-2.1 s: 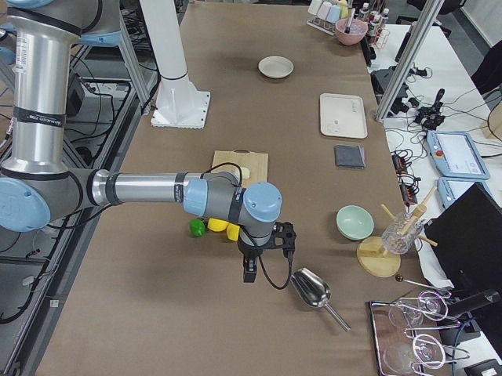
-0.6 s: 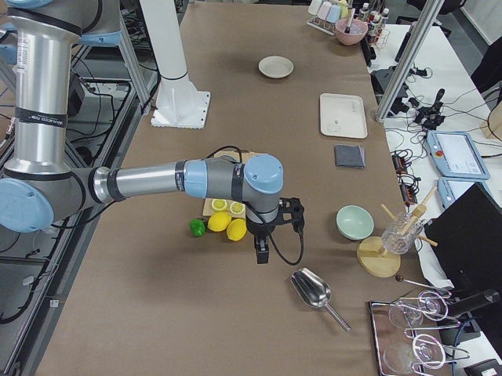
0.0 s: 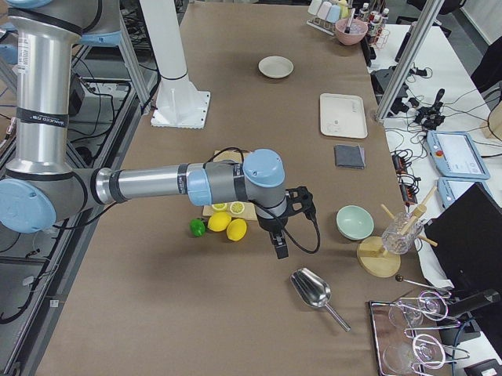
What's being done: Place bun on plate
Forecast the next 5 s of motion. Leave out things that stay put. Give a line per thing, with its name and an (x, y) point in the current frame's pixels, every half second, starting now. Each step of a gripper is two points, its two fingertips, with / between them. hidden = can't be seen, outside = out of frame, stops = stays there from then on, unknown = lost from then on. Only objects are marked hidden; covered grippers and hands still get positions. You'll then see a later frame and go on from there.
round cream plate: (276, 67) (276, 67) (276, 67) (276, 67) (276, 67) (276, 68) (276, 68) (273, 79) (269, 91) (265, 101) (263, 104)
robot's left gripper: outside outside (301, 9)/(297, 16) (292, 39)/(289, 44) (285, 53)/(282, 57) (281, 57)/(279, 60) (279, 60)/(279, 60) (281, 64)/(281, 64) (277, 78)/(277, 78) (263, 94)/(263, 94) (262, 95)/(262, 95)
robot's right gripper: (273, 228)/(282, 255) (273, 225)/(281, 252) (279, 204)/(282, 228) (281, 188)/(282, 210) (282, 184)/(284, 205) (283, 184)/(284, 205) (283, 184)/(284, 205) (283, 183)/(284, 204) (283, 182)/(284, 203) (283, 181)/(283, 202) (280, 174)/(280, 195)

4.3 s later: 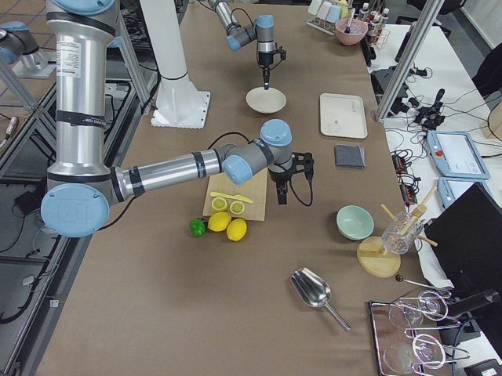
round cream plate: (266, 99) (264, 103) (262, 106) stops
small pale bun: hidden hidden hidden (242, 172) (242, 172) (242, 172) (242, 172) (245, 162) (255, 135) (264, 110) (263, 108)
robot's left gripper: (267, 90)/(267, 90) (261, 95)/(261, 96) (272, 82)/(272, 85) (294, 41)/(294, 48) (304, 3)/(301, 11) outside/(300, 4) outside/(300, 3) outside/(300, 3) outside/(300, 3) stops
robot's right gripper: (283, 181)/(284, 203) (282, 178)/(282, 199) (275, 164)/(274, 185) (264, 156)/(261, 175) (252, 157)/(248, 174) (243, 163)/(240, 178) (243, 171)/(241, 180) (245, 169)/(245, 171) (256, 142)/(256, 143) (267, 114)/(266, 115) (265, 100)/(263, 106)

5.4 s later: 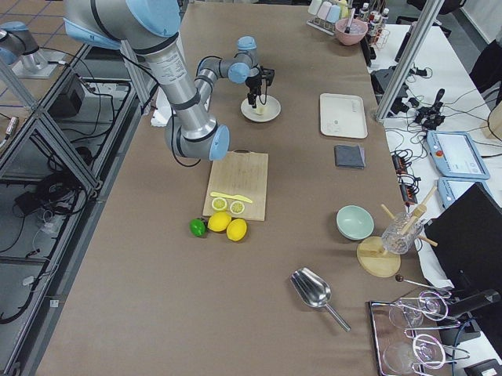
robot's left gripper: outside/(295, 4) outside/(291, 5) outside/(280, 1) outside/(273, 1) outside/(272, 0) outside outside outside outside stops
robot's right gripper: (259, 96)/(255, 108) (262, 93)/(257, 105) (273, 90)/(268, 102) (292, 108)/(290, 122) (309, 145)/(311, 162) (295, 204)/(298, 227) (254, 247)/(253, 274) (247, 248)/(245, 276) (248, 244)/(246, 272) (251, 240)/(250, 267) (253, 236)/(252, 264)

